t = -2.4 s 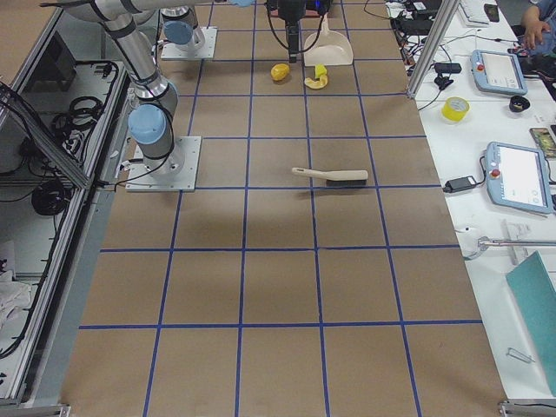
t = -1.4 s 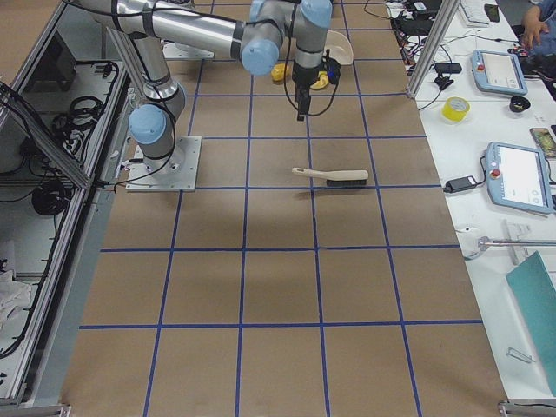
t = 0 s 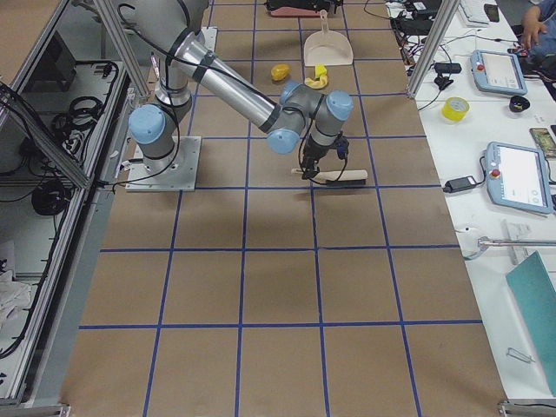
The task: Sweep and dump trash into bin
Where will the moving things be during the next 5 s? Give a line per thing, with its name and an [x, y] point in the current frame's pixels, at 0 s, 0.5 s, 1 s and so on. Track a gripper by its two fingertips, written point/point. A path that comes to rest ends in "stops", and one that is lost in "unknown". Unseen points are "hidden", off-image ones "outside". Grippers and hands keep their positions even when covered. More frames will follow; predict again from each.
cream hand brush with black bristles: [335, 176] [336, 176] [336, 164] [336, 130] [324, 106] [315, 93] [315, 81] [320, 69] [325, 62] [328, 58] [312, 71]
beige dustpan: [328, 46] [328, 46] [328, 46] [329, 45] [328, 46] [324, 47] [321, 48] [321, 49] [320, 48] [316, 47] [297, 46]
yellow sponge piece: [321, 70] [321, 70] [321, 70] hidden [321, 70] [321, 70] [323, 65] [327, 52] [327, 47] [323, 44] [305, 44]
curved croissant piece: [317, 83] [317, 83] [317, 83] hidden [317, 83] [317, 82] [317, 82] hidden hidden [318, 49] [300, 51]
robot's left gripper: [334, 15]/[317, 14] [332, 18]/[315, 18] [330, 23]/[314, 23] [328, 24]/[317, 25] [326, 23]/[320, 24] [321, 24]/[315, 25] [320, 25]/[314, 25] [320, 25]/[314, 25] [321, 25]/[314, 25] [318, 21]/[311, 21] [300, 22]/[294, 21]
robot's right gripper: [303, 167]/[304, 179] [302, 171]/[302, 177] [305, 165]/[306, 170] [307, 122]/[307, 126] [294, 93]/[293, 97] [287, 78]/[285, 81] [288, 68]/[286, 72] [295, 57]/[294, 61] [301, 39]/[299, 43] [304, 49]/[303, 52] [287, 60]/[286, 63]

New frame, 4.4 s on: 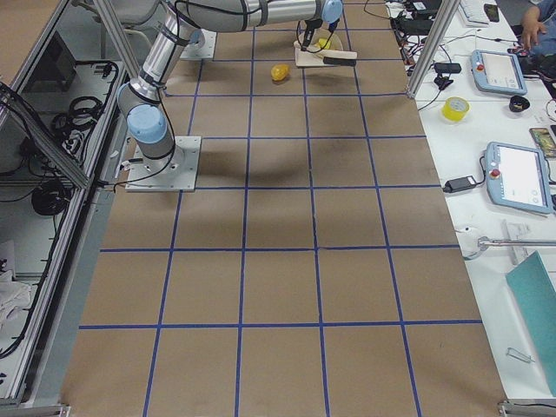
cream hand brush with black bristles: [330, 56] [314, 70] [295, 75] [274, 75] [264, 72] [271, 65] [277, 58] [279, 55] [278, 55] [299, 71] [322, 89]
beige dustpan: [318, 47] [299, 46] [290, 46] [287, 47] [285, 47] [285, 47] [285, 47] [288, 46] [293, 44] hidden hidden
orange-yellow oval lump: [280, 72] [280, 72] [280, 72] [280, 71] [283, 66] [288, 56] [294, 46] [299, 42] [304, 41] hidden hidden
yellow sponge piece: [325, 43] [307, 44] [298, 44] [295, 44] [293, 43] [293, 41] [294, 39] [296, 38] [300, 37] hidden hidden
curved croissant piece: [320, 49] [302, 51] [294, 52] [292, 53] [291, 52] [291, 49] [291, 46] [294, 45] [298, 44] hidden hidden
robot's left gripper: [319, 22]/[313, 22] [302, 22]/[296, 21] [291, 21]/[285, 20] [290, 20]/[284, 20] [289, 22]/[283, 21] [289, 22]/[283, 22] [289, 22]/[283, 22] [291, 20]/[285, 20] [294, 19]/[288, 19] [297, 16]/[290, 16] outside
robot's right gripper: [304, 48]/[303, 51] [291, 59]/[290, 62] [261, 66]/[260, 69] [241, 61]/[239, 64] [235, 59]/[233, 62] [244, 60]/[242, 63] [252, 49]/[251, 53] [255, 47]/[254, 50] [252, 48]/[251, 51] [259, 56]/[258, 59] [289, 70]/[288, 74]

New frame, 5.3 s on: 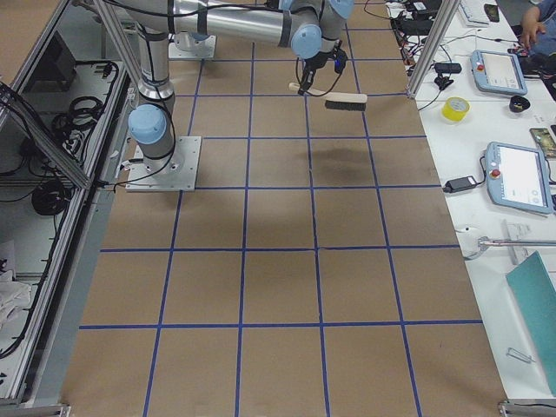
cream hand brush with black bristles: [334, 98] [336, 123] [337, 149] [339, 174] stops
robot's left gripper: outside outside outside outside outside outside outside outside outside outside [337, 12]/[331, 13]
robot's right gripper: [301, 90]/[300, 95] [312, 148]/[312, 153] [309, 171]/[310, 177] [305, 173]/[306, 178] [306, 171]/[307, 179] [311, 151]/[314, 169] [314, 110]/[319, 126] [302, 65]/[303, 82] [296, 50]/[297, 68] stops

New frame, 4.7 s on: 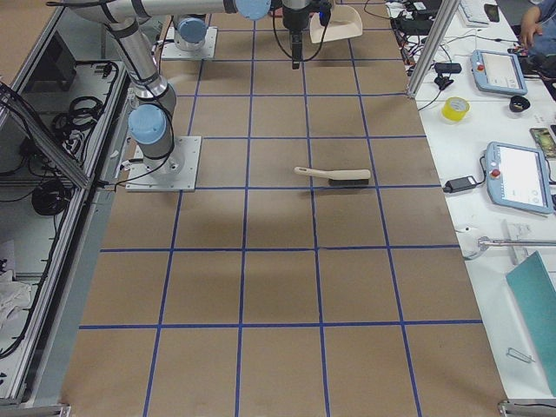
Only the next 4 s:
beige dustpan: [335, 23] [334, 33] [332, 43] [330, 52] stops
robot's left gripper: [334, 3]/[328, 4] [338, 17]/[331, 17] [336, 25]/[330, 25] [334, 30]/[327, 30] [338, 22]/[322, 23] [333, 6]/[316, 8] outside outside outside

